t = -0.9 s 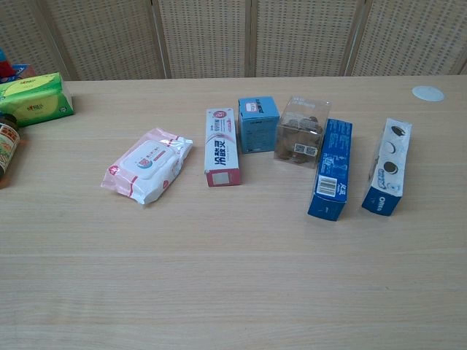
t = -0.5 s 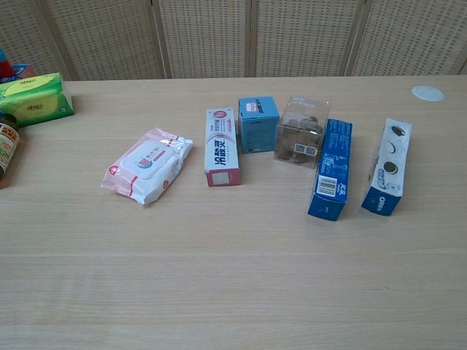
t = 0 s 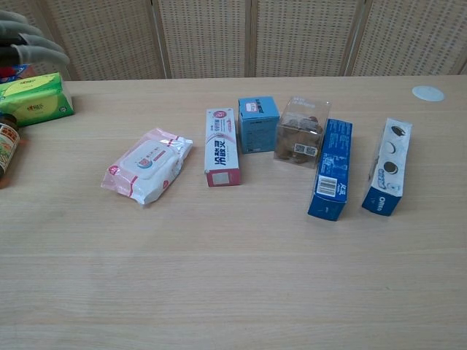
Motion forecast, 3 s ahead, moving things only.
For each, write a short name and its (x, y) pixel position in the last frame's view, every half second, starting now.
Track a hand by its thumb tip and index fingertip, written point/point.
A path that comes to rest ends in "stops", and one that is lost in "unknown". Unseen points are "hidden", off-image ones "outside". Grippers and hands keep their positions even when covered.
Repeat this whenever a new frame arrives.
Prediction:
pink and white wet wipes pack: (148, 166) (148, 166) (148, 166) (152, 166) (154, 157) (151, 111) (151, 59)
five-fingered robot hand: (0, 82)/(69, 61) (45, 152)/(131, 136) (84, 163)/(165, 155) (113, 172)/(181, 168) (125, 172)/(182, 166) (122, 133)/(182, 117) (120, 86)/(184, 63)

